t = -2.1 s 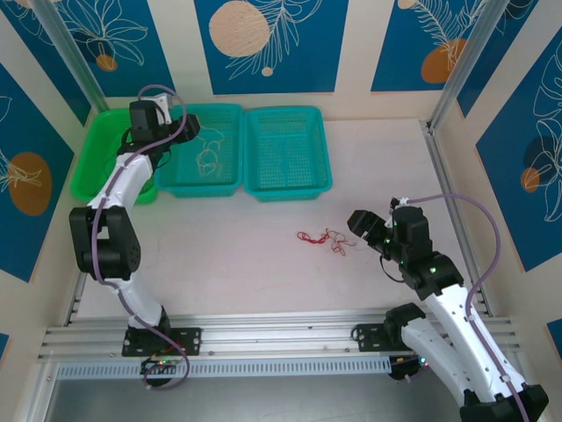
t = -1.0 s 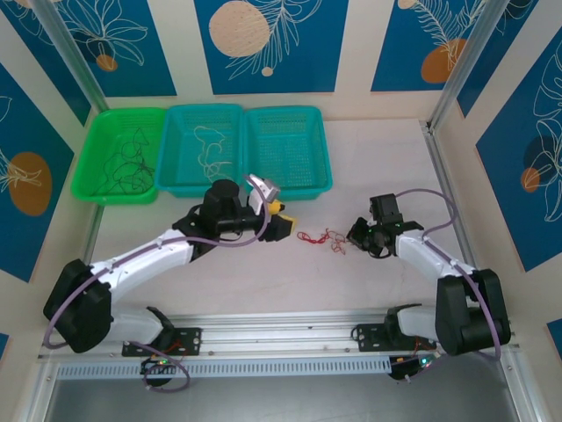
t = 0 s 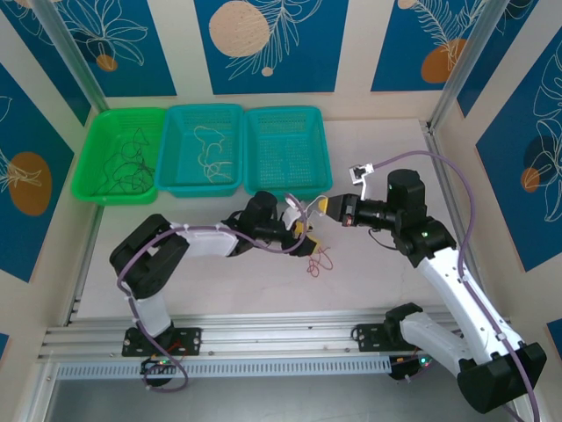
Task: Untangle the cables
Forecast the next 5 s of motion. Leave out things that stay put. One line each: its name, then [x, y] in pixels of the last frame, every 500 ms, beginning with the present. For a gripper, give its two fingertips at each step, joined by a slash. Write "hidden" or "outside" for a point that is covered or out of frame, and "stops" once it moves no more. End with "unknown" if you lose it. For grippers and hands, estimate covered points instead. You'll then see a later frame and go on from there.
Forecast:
white cable: [313, 217] [328, 181] [316, 160] [271, 127] [221, 123] [217, 163] stops
robot's left gripper: [313, 230]/[320, 244] [304, 236]/[313, 249] [294, 203]/[304, 223] [214, 185]/[238, 207] [178, 213]/[204, 231] [172, 217]/[200, 232] [215, 213]/[239, 229] [280, 237]/[298, 247] [301, 252]/[316, 262] [314, 254]/[314, 254] [314, 257]/[314, 257]
robot's right gripper: [321, 203]/[321, 203] [339, 169]/[339, 169] [337, 134]/[337, 134] [279, 94]/[280, 94] [211, 100]/[211, 100] [208, 135]/[220, 134] [265, 147]/[279, 143] [348, 227]/[364, 232] [340, 251]/[354, 260] [331, 252]/[344, 261] [320, 255]/[327, 260]

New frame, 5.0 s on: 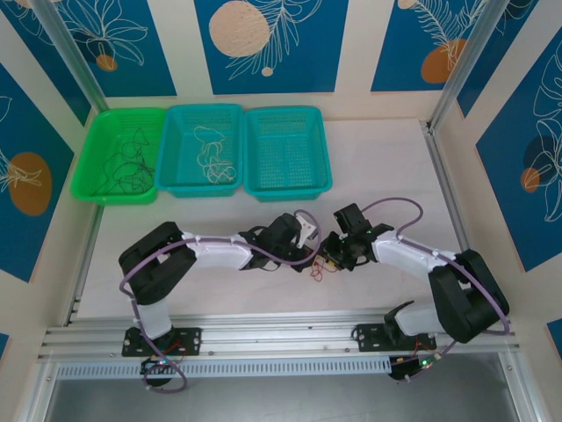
red cable: [309, 255] [288, 241] [272, 234] [265, 235] [258, 237] [258, 225] [260, 210] [262, 195] [289, 151] [292, 166] [292, 169]
red cable: [321, 266] [321, 251] [324, 242] [329, 242] [335, 243] [329, 242] [319, 242] [309, 241] [309, 244] [310, 245] [306, 242]
robot's left gripper: [314, 257]/[314, 257] [295, 238]/[295, 238] [258, 228]/[258, 228] [250, 232]/[250, 232] [216, 227]/[216, 227] [191, 228]/[191, 228] [186, 231]/[186, 231] [222, 189]/[222, 189] [261, 140]/[261, 140] [264, 136]/[274, 137] [295, 183]/[302, 196]
robot's right gripper: [320, 254]/[327, 260] [346, 254]/[346, 254] [381, 249]/[382, 250] [403, 259]/[403, 259] [425, 249]/[425, 250] [444, 254]/[444, 254] [440, 240]/[440, 241] [371, 239]/[371, 239] [366, 247]/[366, 247] [369, 252]/[369, 253] [355, 232]/[355, 232]

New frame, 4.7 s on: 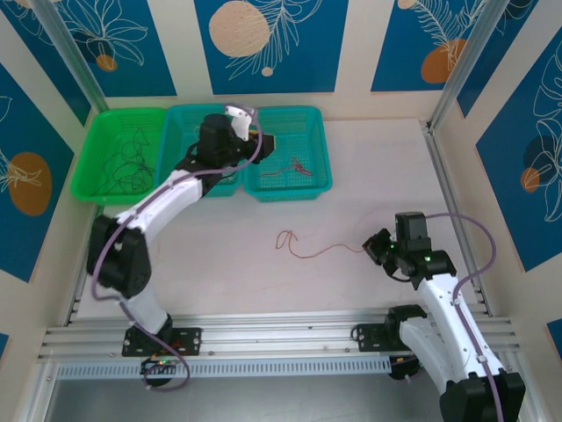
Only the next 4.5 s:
red cable: [309, 244] [304, 241] [305, 229] [306, 217] [309, 179] [298, 152] [289, 154] [289, 158] stops
robot's left gripper: [265, 136]/[275, 139] [304, 217]/[310, 236] [311, 224]/[318, 240] [303, 216]/[303, 216] [308, 161]/[308, 161] [301, 116]/[301, 116] [287, 126]/[304, 133] [248, 148]/[267, 157] [170, 211]/[203, 214] [152, 214]/[185, 213]
robot's right gripper: [366, 246]/[366, 246] [341, 224]/[341, 224] [331, 211]/[331, 211] [342, 217]/[343, 217] [334, 229]/[347, 238] [344, 227]/[358, 237] [346, 231]/[360, 241] [356, 223]/[374, 233] [373, 205]/[398, 213] [362, 197]/[391, 200]

